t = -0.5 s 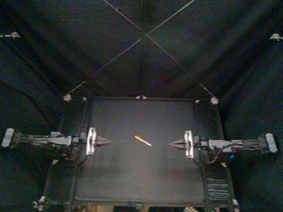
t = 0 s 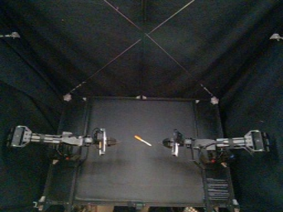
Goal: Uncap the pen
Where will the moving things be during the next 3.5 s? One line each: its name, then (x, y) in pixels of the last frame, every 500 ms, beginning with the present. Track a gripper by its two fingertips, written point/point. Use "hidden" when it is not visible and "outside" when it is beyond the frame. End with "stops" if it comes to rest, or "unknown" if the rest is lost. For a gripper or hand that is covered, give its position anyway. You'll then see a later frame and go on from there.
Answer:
left gripper: (121, 141)/(121, 143) (124, 139)/(123, 143) (126, 137)/(125, 144) (129, 137)/(128, 144) (132, 138)/(132, 145) (135, 140)/(135, 145) stops
right gripper: (158, 143)/(158, 144) (154, 142)/(153, 145) (149, 141)/(147, 147) (146, 141)/(144, 147) (144, 141)/(143, 146) (143, 142)/(143, 144) (145, 142)/(145, 144) (146, 142)/(146, 144)

